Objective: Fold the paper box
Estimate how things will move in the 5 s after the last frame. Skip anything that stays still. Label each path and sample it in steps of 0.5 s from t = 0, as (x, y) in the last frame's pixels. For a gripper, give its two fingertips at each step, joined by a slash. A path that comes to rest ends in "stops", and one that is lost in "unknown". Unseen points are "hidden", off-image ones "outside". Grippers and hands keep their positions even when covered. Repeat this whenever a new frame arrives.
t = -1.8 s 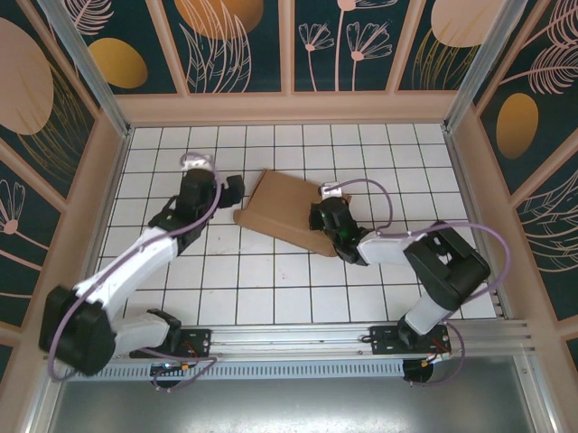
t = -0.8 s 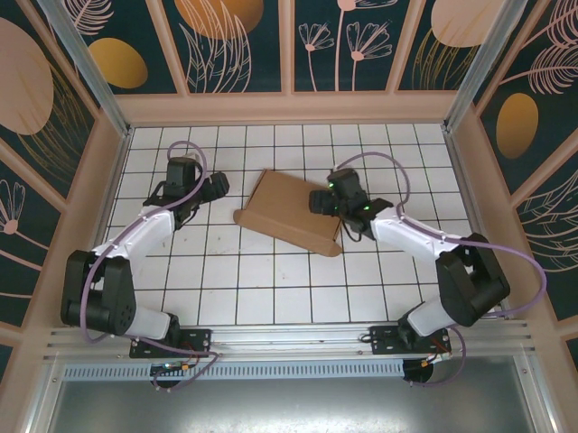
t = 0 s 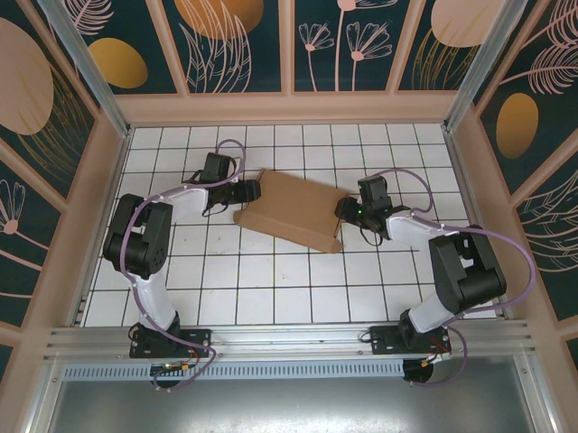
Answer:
brown cardboard box: (294, 209) (291, 200) (284, 197) stops
robot's left gripper: (243, 193)/(258, 191) (244, 192)/(254, 189) (218, 183)/(238, 174) (213, 129)/(233, 117) (235, 142)/(257, 136) (248, 154)/(267, 151) (262, 165)/(280, 164) (261, 162)/(277, 161) (222, 153)/(242, 149) (222, 184)/(239, 181) (224, 190)/(232, 188)
robot's right gripper: (340, 209)/(352, 214) (333, 194)/(344, 200) (329, 190)/(351, 201) (328, 189)/(350, 197) (331, 190)/(355, 196) (300, 217)/(320, 204) (289, 220)/(297, 197) (290, 210)/(295, 196) (320, 165)/(339, 157) (323, 176)/(340, 179) (320, 184)/(336, 190)

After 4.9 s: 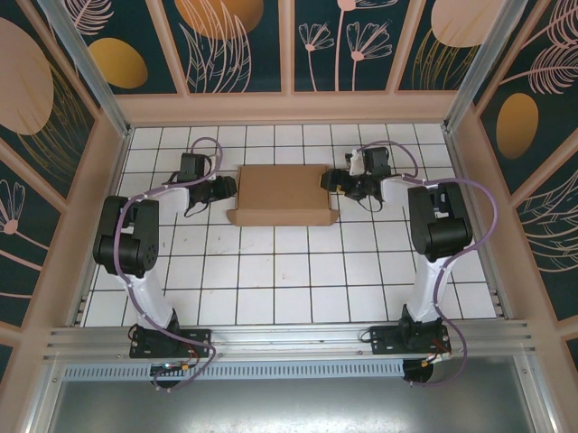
brown cardboard box: (283, 195) (283, 195) (280, 194) (276, 193) (272, 191) (270, 193) (269, 193) (267, 191) (268, 191) (283, 191) (291, 188)
robot's left gripper: (225, 189)/(234, 187) (218, 194)/(224, 192) (221, 181)/(232, 177) (235, 186)/(239, 185) (228, 184)/(229, 183) (230, 183)/(230, 183) (226, 182)/(227, 182) (223, 182)/(223, 182) (219, 184)/(225, 181) (243, 175)/(261, 181) (251, 188)/(268, 206)
robot's right gripper: (321, 183)/(337, 189) (322, 184)/(336, 192) (322, 184)/(336, 192) (322, 185)/(336, 192) (319, 186)/(331, 194) (312, 184)/(323, 194) (305, 183)/(316, 193) (305, 183)/(316, 193) (296, 189)/(301, 197) (319, 194)/(322, 204) (324, 191)/(325, 201)

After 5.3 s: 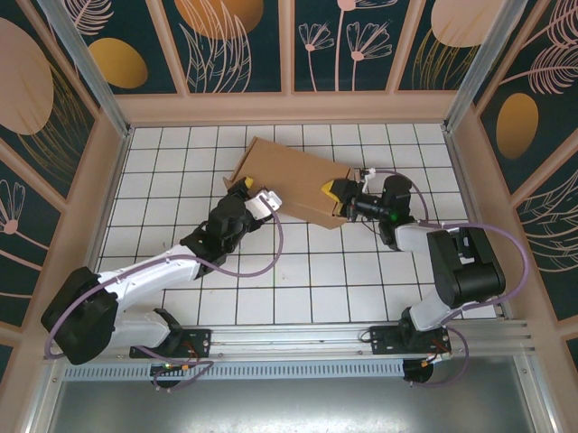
brown cardboard box: (291, 182) (289, 181) (286, 181) (283, 181) (284, 195) (283, 219) (279, 240) (279, 243) stops
robot's left gripper: (253, 182)/(268, 200) (266, 186)/(273, 206) (272, 187)/(276, 207) (275, 182)/(278, 192) (278, 180)/(280, 193) (277, 217)/(280, 233) (276, 233)/(278, 249) (291, 232)/(295, 253) (296, 232)/(301, 252) stops
robot's right gripper: (323, 188)/(323, 198) (321, 188)/(321, 198) (319, 189)/(319, 199) (319, 187)/(318, 197) (346, 174)/(350, 190) (362, 195)/(370, 207) (331, 226)/(340, 235) (325, 227)/(334, 236) (355, 206)/(366, 217) (343, 215)/(350, 218) (338, 228)/(344, 232)

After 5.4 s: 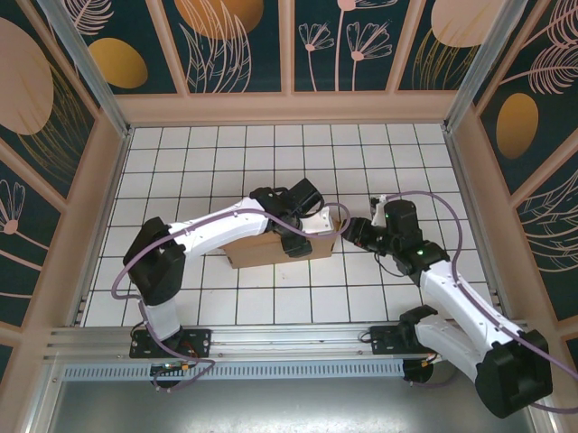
robot's left gripper: (299, 227)/(304, 249) (299, 220)/(307, 250) (297, 216)/(305, 247) (294, 212)/(303, 243) (294, 214)/(303, 244) (291, 211)/(302, 241) (283, 201)/(298, 232) (256, 187)/(287, 205) (203, 222)/(233, 210) (209, 238)/(233, 218) (213, 249)/(236, 226)
robot's right gripper: (340, 227)/(347, 230) (352, 215)/(362, 219) (350, 210)/(362, 215) (336, 218)/(348, 223) (331, 222)/(343, 227) (325, 220)/(336, 224) stops

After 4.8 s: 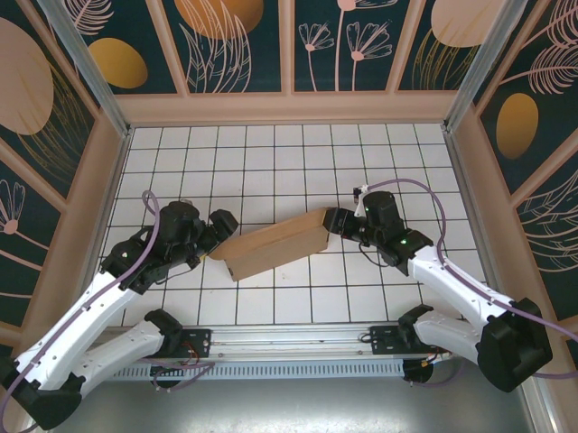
brown cardboard box: (274, 244) (274, 244) (274, 244) (276, 235) (282, 210) (287, 194) (290, 189) (292, 184) stops
robot's left gripper: (209, 245)/(233, 223) (220, 256)/(241, 235) (220, 253)/(241, 235) (221, 232)/(244, 217) (229, 203)/(252, 189) (235, 181)/(256, 167) (239, 181)/(260, 166) (237, 172)/(261, 156) (224, 159)/(252, 147) (222, 134)/(254, 146) (226, 125)/(239, 147)
robot's right gripper: (325, 218)/(337, 222) (324, 218)/(336, 222) (319, 226)/(327, 228) (320, 224)/(327, 227) (327, 203)/(335, 208) (330, 172)/(337, 177) (330, 172)/(338, 178) (327, 171)/(342, 180) (337, 163)/(355, 171) (351, 150)/(365, 148) (342, 157)/(352, 146)

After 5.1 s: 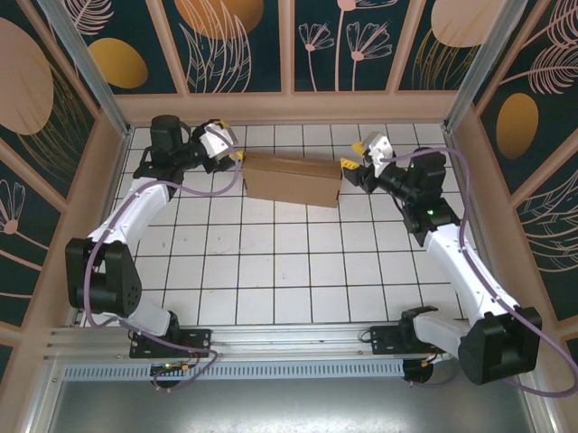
robot's left gripper: (228, 128)/(240, 151) (233, 149)/(239, 165) (235, 154)/(238, 161) (238, 156)/(238, 156) (238, 155)/(239, 156) (239, 156)/(239, 156) (239, 156)/(239, 156) (241, 158)/(241, 159) (245, 158)/(245, 158) (246, 163)/(246, 163) (246, 164)/(246, 164)
robot's right gripper: (341, 160)/(351, 148) (344, 180)/(355, 168) (344, 176)/(353, 166) (349, 170)/(356, 159) (345, 179)/(351, 168) (347, 177)/(349, 172) (347, 171)/(350, 165) (348, 167)/(348, 167) (345, 160)/(345, 160) stops

